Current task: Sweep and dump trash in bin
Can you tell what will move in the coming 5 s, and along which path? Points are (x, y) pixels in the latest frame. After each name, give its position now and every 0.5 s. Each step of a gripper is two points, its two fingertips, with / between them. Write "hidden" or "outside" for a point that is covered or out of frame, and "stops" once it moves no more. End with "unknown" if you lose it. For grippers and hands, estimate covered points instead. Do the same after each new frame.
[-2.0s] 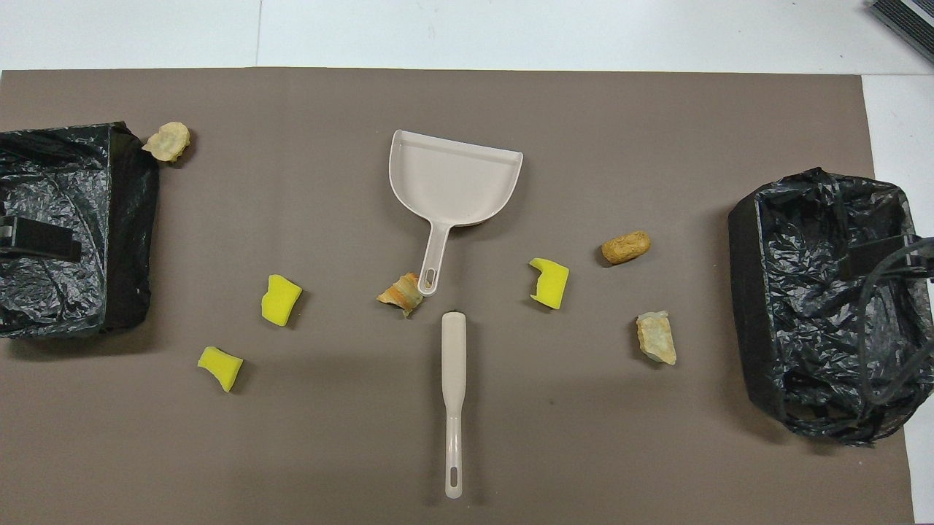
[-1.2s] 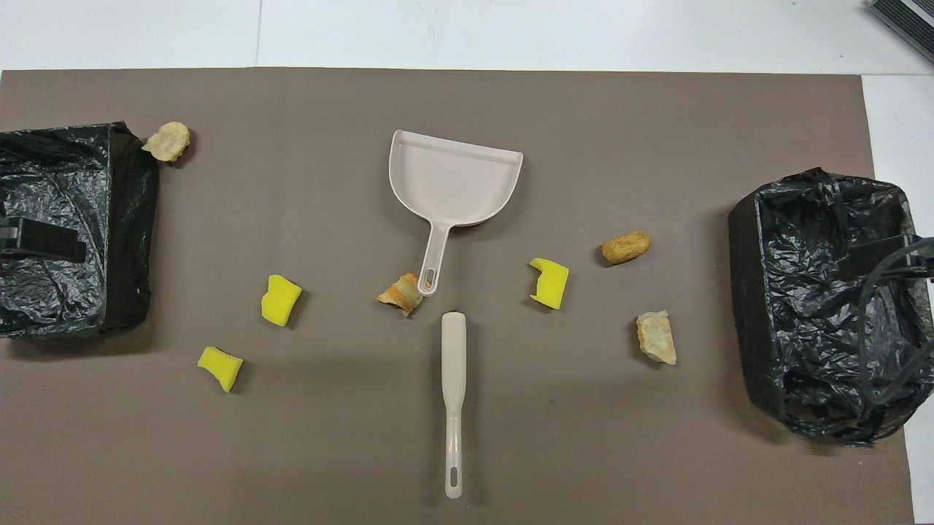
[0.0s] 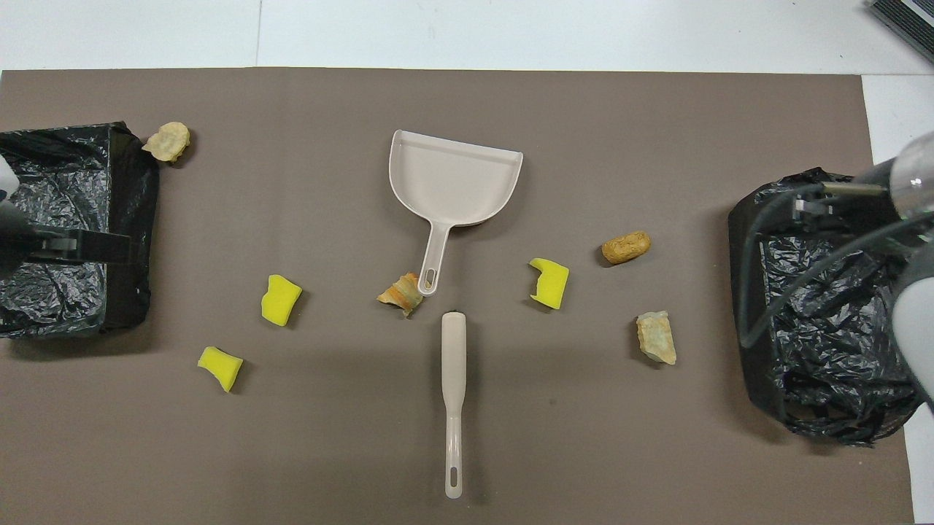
beige dustpan: (452, 191) (452, 191) (452, 191) (452, 191) (452, 191) (452, 191) (477, 178) (509, 160) (525, 162) (532, 197) (515, 213)
robot's left gripper: (144, 254)/(67, 250) (231, 296)/(162, 282) (297, 334)/(235, 315) (329, 352)/(269, 335) (358, 398)/(300, 378) (402, 434)/(346, 414) (415, 434)/(359, 419) (459, 437)/(404, 421) (476, 443)/(422, 429) (476, 443)/(436, 434) (463, 440)/(448, 436)
robot's right gripper: (805, 227)/(725, 216) (655, 201)/(588, 182) (524, 227)/(466, 203) (443, 261)/(391, 241) (457, 267)/(406, 249) (444, 262)/(422, 254) (478, 247)/(460, 244) (558, 228)/(538, 234) (627, 200)/(616, 217) (636, 195)/(633, 215) (611, 206)/(609, 225)

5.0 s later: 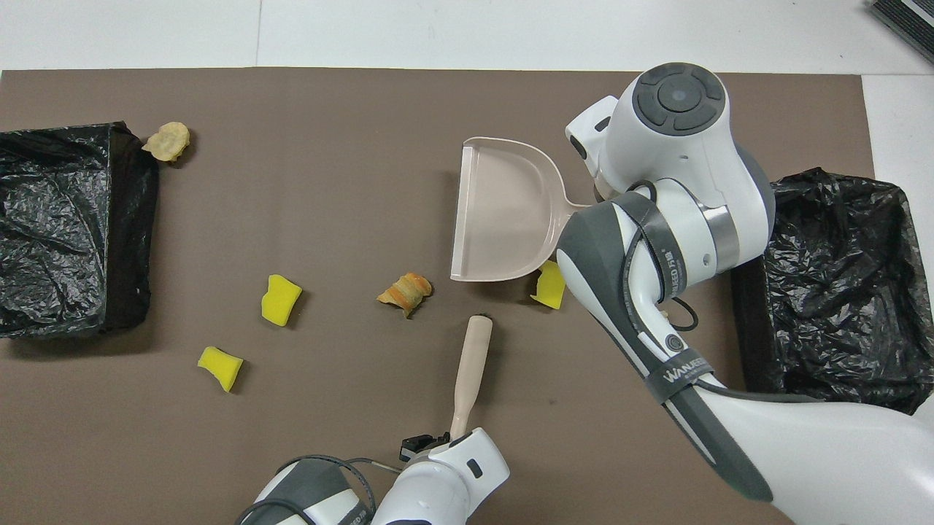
beige dustpan: (515, 213) (517, 214) (518, 220) (518, 223) (519, 225) (519, 227) (512, 250) (493, 274) (491, 275) (485, 280) (485, 280)
beige hand brush: (464, 403) (427, 396) (337, 347) (239, 296) (164, 217) (126, 174) (147, 145) (186, 166) (203, 177) (134, 148) (149, 150)
robot's left gripper: (464, 440)/(448, 436) (444, 445)/(427, 443) (356, 389)/(337, 392) (221, 318)/(202, 321) (152, 257)/(132, 257) (146, 187)/(127, 186) (144, 179)/(126, 176) (190, 206)/(173, 205) (199, 212)/(180, 211) (134, 187)/(116, 186) (153, 186)/(136, 186)
robot's right gripper: (611, 206)/(609, 225) (615, 205)/(612, 224) (613, 216)/(611, 235) (611, 215)/(610, 234) (612, 217)/(610, 236) (606, 230)/(605, 249) (587, 250)/(587, 269) (580, 258)/(580, 277) (577, 260)/(578, 279) stops

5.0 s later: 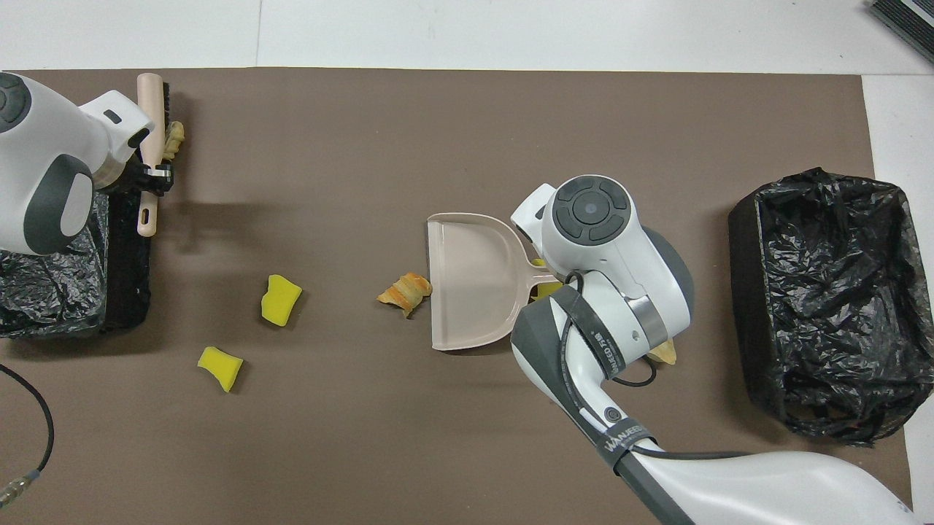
beige hand brush: (150, 150) (190, 185) (246, 212) (232, 243) (214, 258) (270, 274) (327, 296) (399, 309) (305, 290) (240, 334) (194, 396)
yellow sponge piece: (280, 299) (280, 299) (280, 299) (280, 299) (281, 299) (286, 306) hidden hidden hidden (312, 316) (312, 316)
pale bread piece: (172, 140) (211, 169) hidden (269, 214) (264, 216) (311, 227) (372, 253) (479, 298) stops
orange striped croissant piece: (404, 293) (404, 293) (404, 293) (404, 293) (400, 293) (400, 293) (401, 294) (460, 324) stops
robot's left gripper: (154, 188)/(137, 188) (195, 225)/(179, 225) (266, 263)/(249, 263) (231, 278)/(213, 280) (216, 294)/(199, 296) (270, 313)/(255, 310) (382, 360)/(368, 354) (396, 348)/(380, 345) (324, 326)/(308, 331) (264, 365)/(248, 375) (233, 419)/(218, 431)
robot's right gripper: (571, 263)/(572, 281) (571, 263)/(572, 281) (571, 263)/(572, 281) (566, 264)/(567, 283) (555, 273)/(555, 292) stops

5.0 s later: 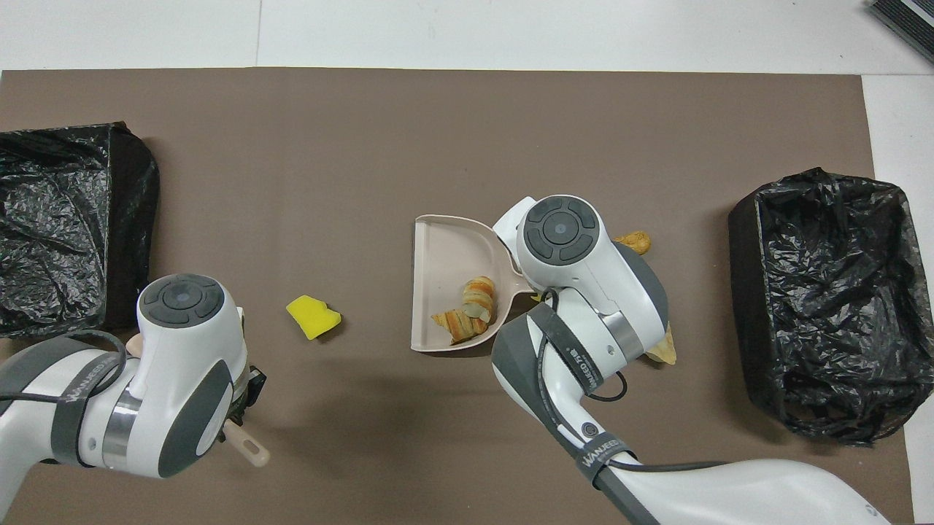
beige dustpan: (468, 283) (468, 283) (468, 283) (468, 283) (468, 283) (470, 282) (476, 271) (476, 272) (477, 271) (483, 259) (490, 244)
beige hand brush: (191, 400) (235, 386) (275, 361) (338, 336) (403, 325) (381, 318) (359, 305) (417, 321) (430, 320) (399, 315) (362, 310)
yellow sponge piece: (312, 316) (312, 316) (325, 315) (378, 307) (436, 289) (448, 283) (454, 273) (473, 272) (477, 271) (475, 261) (472, 249)
yellow sponge piece: hidden hidden hidden (351, 289) (415, 270) (404, 266) (409, 264) (449, 278) (460, 276) (457, 262) (452, 245)
pale bread piece: (479, 298) (479, 298) (479, 298) (481, 296) (489, 289) (492, 285) (498, 275) (499, 277) (500, 276) (508, 264) (516, 249)
orange striped croissant piece: (460, 324) (460, 324) (460, 324) (463, 321) (477, 310) (479, 304) (485, 296) (487, 298) (489, 296) (493, 284) (498, 270)
robot's left gripper: (233, 420)/(219, 433) (277, 407)/(265, 420) (295, 382)/(280, 391) (363, 367)/(349, 372) (448, 357)/(433, 360) (399, 353)/(384, 356) (368, 340)/(352, 344) (425, 357)/(410, 358) (449, 362)/(433, 362) (404, 346)/(388, 348) (375, 346)/(359, 348)
robot's right gripper: (555, 274)/(555, 292) (555, 274)/(555, 292) (555, 274)/(555, 292) (555, 274)/(555, 292) (555, 274)/(555, 292) (556, 273)/(555, 292) (567, 266)/(565, 284) (562, 268)/(561, 286) (563, 267)/(562, 285) (566, 266)/(564, 284) (581, 248)/(579, 266)

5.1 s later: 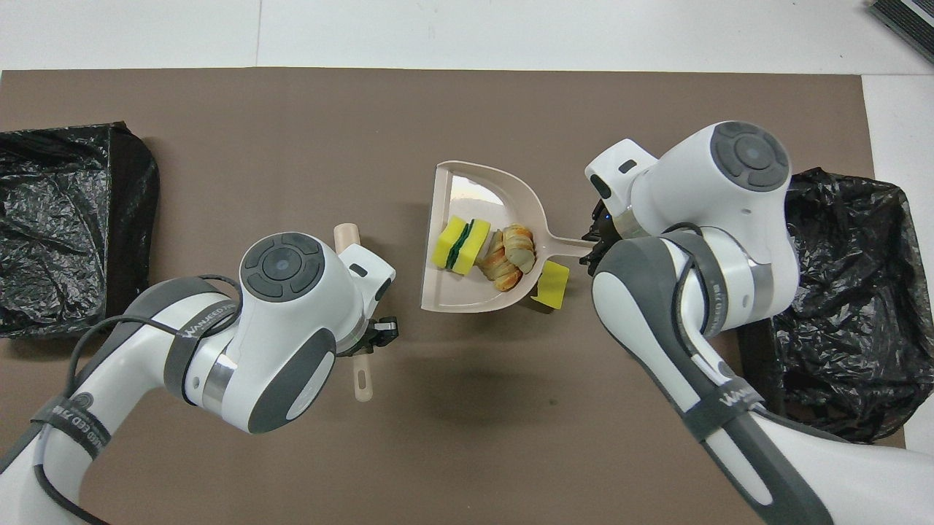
beige dustpan: (492, 241) (591, 213) (724, 227) (848, 254) (883, 275) (879, 272) (899, 274) (874, 240) (732, 199) (560, 193) (494, 195)
beige hand brush: (355, 309) (372, 325) (438, 390) (441, 425) stops
yellow sponge piece: (471, 246) (569, 222) (705, 236) (826, 260) (855, 283) (820, 279) (803, 289) hidden (797, 289) stops
yellow sponge piece: (451, 242) (547, 218) (682, 233) (800, 258) (827, 284) (799, 285) (784, 283) stops
pale bread piece: (518, 246) (620, 226) (752, 243) (877, 263) (918, 275) (902, 273) (843, 296) hidden hidden (838, 295) (838, 295)
orange striped croissant piece: (499, 267) (595, 250) (727, 266) (852, 286) (897, 298) (879, 294) (817, 321) (810, 324) hidden (810, 324) (810, 324)
robot's left gripper: (368, 344)/(352, 347) (381, 358)/(365, 360) (451, 425)/(435, 428) (455, 466)/(439, 469) (454, 466)/(438, 469) (462, 452)/(417, 462) (428, 390)/(369, 411) (327, 330)/(264, 341) (216, 287)/(149, 294) (198, 272)/(129, 277) (178, 264)/(108, 271)
robot's right gripper: (589, 241)/(587, 260) (698, 223)/(697, 245) (834, 238)/(834, 259) outside outside outside outside outside (836, 243)/(819, 265) (608, 272)/(588, 281) (532, 276)/(512, 280)

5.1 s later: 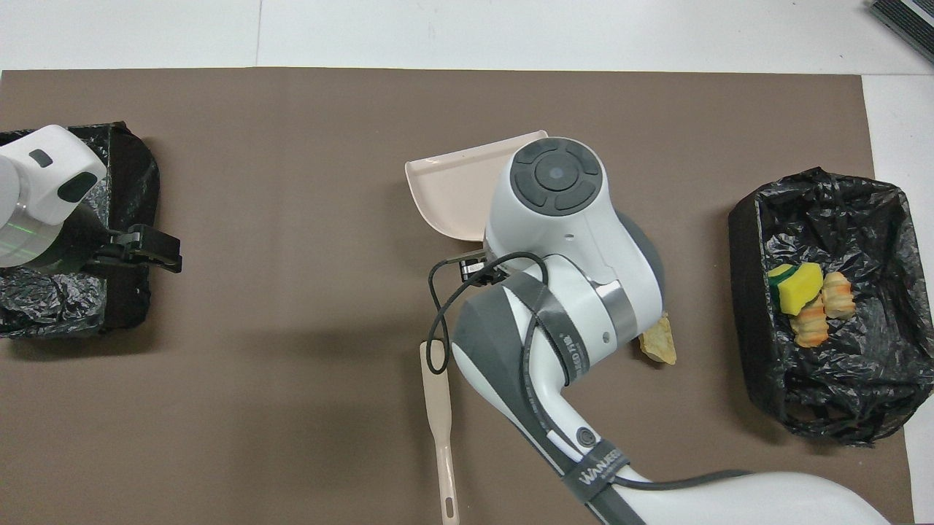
beige dustpan: (486, 195) (459, 204) (446, 207) (433, 216) stops
beige hand brush: (441, 427) (441, 427) (441, 427) (441, 427) (441, 427) (441, 427) (441, 427) (441, 427) (441, 426) (456, 420) (501, 417)
robot's left gripper: (174, 263)/(103, 269) (150, 254)/(74, 258) (123, 255)/(45, 253) (130, 262)/(48, 258) (132, 277)/(51, 271) (118, 278)/(35, 274) (112, 286)/(27, 280) (111, 286)/(26, 280) (127, 279)/(43, 270) (221, 249)/(150, 236) (301, 229)/(240, 217)
robot's right gripper: (519, 277)/(499, 280) (468, 272)/(449, 271) (442, 275)/(423, 274) (450, 276)/(407, 273) (504, 256)/(444, 254) (522, 361)/(457, 366) (498, 458)/(438, 468) (479, 478)/(423, 488) (458, 475)/(441, 478) (460, 469)/(444, 469) (569, 462)/(550, 460)

